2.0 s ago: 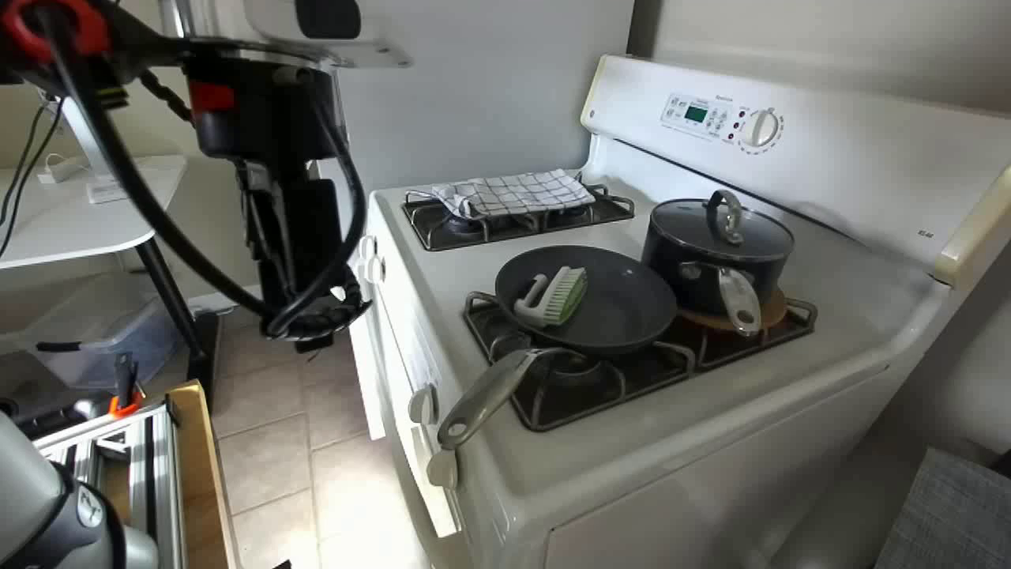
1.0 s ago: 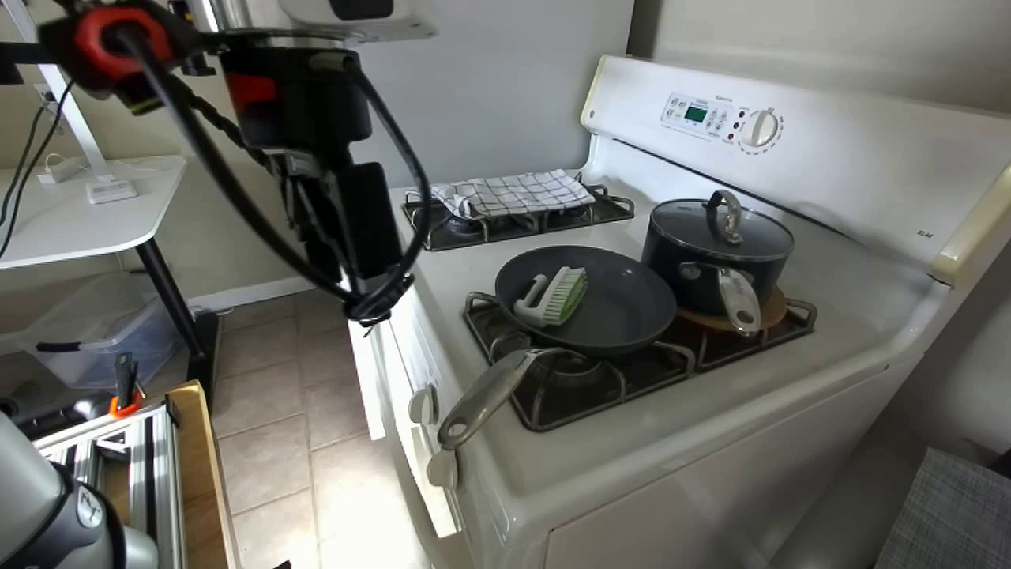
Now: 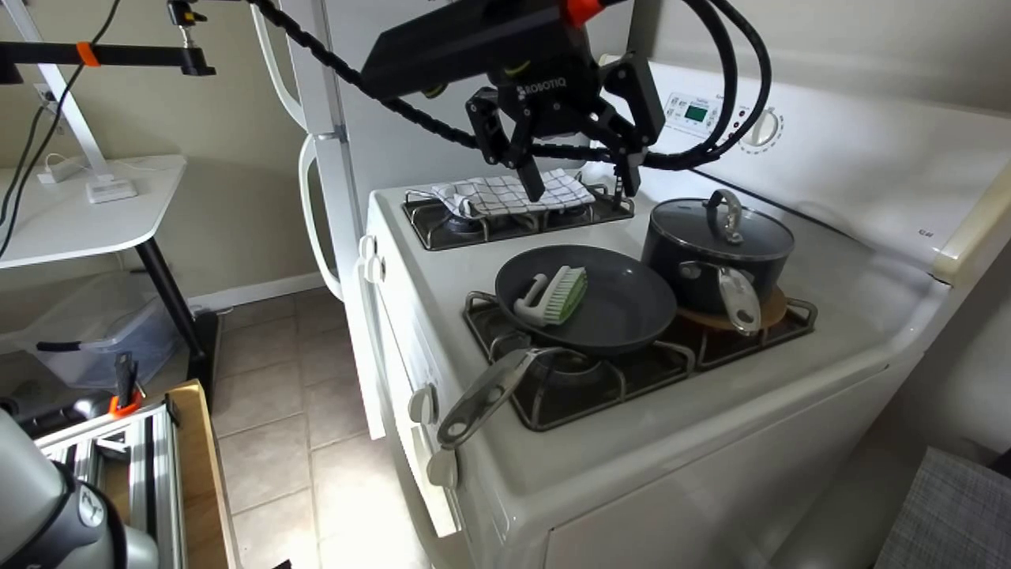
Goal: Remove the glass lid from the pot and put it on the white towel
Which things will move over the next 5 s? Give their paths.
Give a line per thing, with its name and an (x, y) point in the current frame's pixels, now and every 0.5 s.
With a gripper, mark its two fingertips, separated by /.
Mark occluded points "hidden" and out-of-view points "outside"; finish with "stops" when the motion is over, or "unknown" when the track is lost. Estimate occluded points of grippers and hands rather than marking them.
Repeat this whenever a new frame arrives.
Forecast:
gripper: (631, 191)/(542, 198) (631, 188)/(542, 196) (689, 154)/(596, 169) (717, 146)/(634, 159) (769, 142)/(682, 154) (768, 141)/(682, 154) (777, 136)/(691, 150) (770, 134)/(687, 148) (772, 173)/(691, 177) (776, 182)/(697, 178) (782, 183)/(703, 179)

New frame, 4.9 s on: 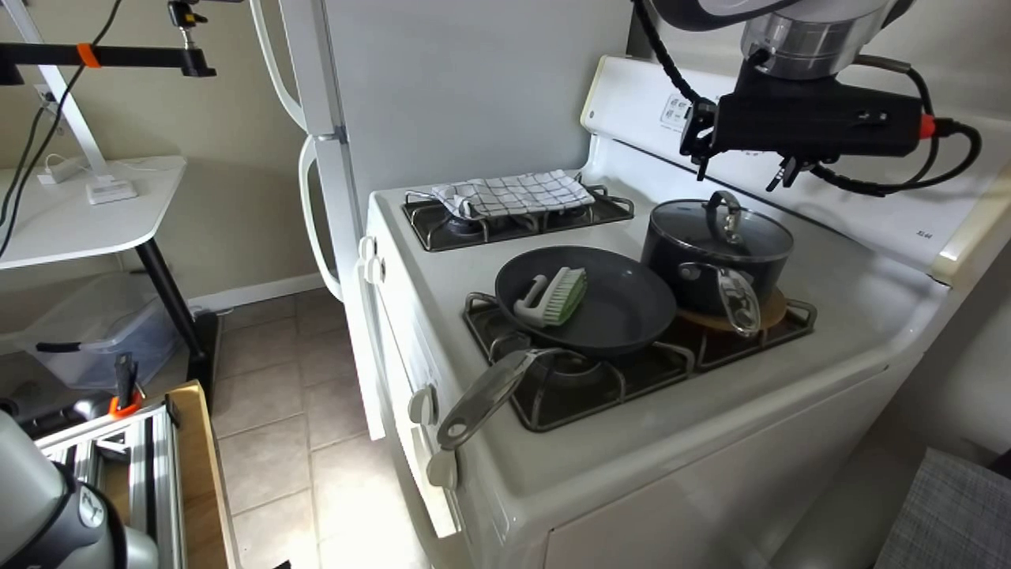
glass pot lid: (720, 229) (720, 229) (720, 229) (720, 229) (720, 229) (721, 228) (730, 210) (723, 189) (695, 156) (656, 141) (651, 141)
gripper: (782, 183)/(703, 179) (782, 183)/(703, 179) (771, 188)/(695, 184) (748, 207)/(697, 204) (730, 210)/(718, 210) (730, 209)/(719, 209) (742, 190)/(731, 189) (735, 169)/(724, 170) (704, 137)/(694, 138) (659, 117)/(650, 119) (659, 122)/(650, 124)

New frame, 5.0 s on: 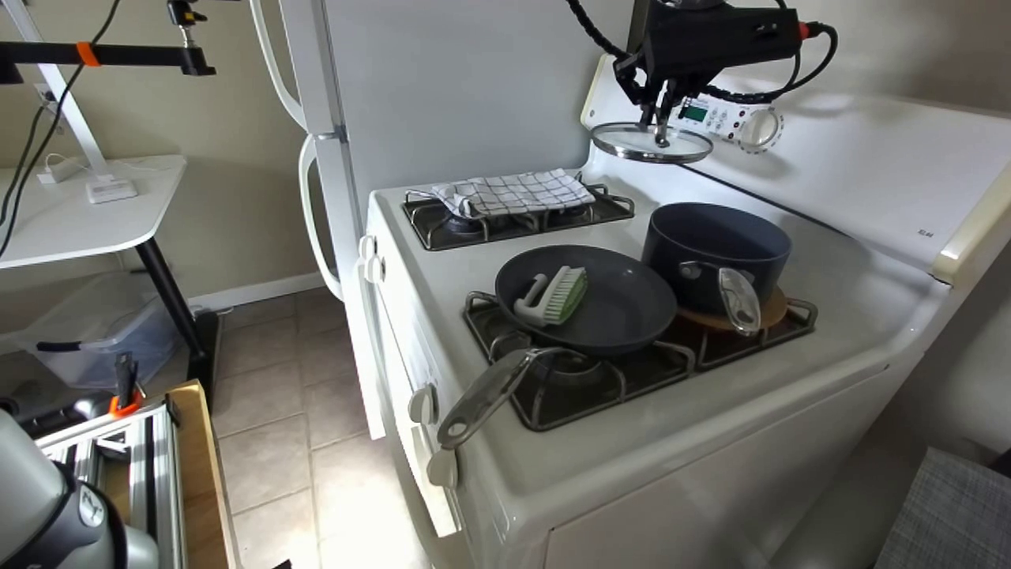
glass pot lid: (651, 141) (637, 141) (578, 125) (524, 122) (497, 134) (486, 145) (458, 158) (460, 173) (452, 182) (461, 189) (461, 198)
gripper: (659, 122)/(650, 124) (646, 124)/(637, 125) (587, 105)/(579, 107) (526, 102)/(519, 104) (498, 124)/(491, 126) (494, 129)/(487, 130) (465, 144)/(458, 145) (466, 158)/(459, 160) (457, 166)/(451, 168) (466, 173)/(459, 175) (466, 182)/(459, 184)

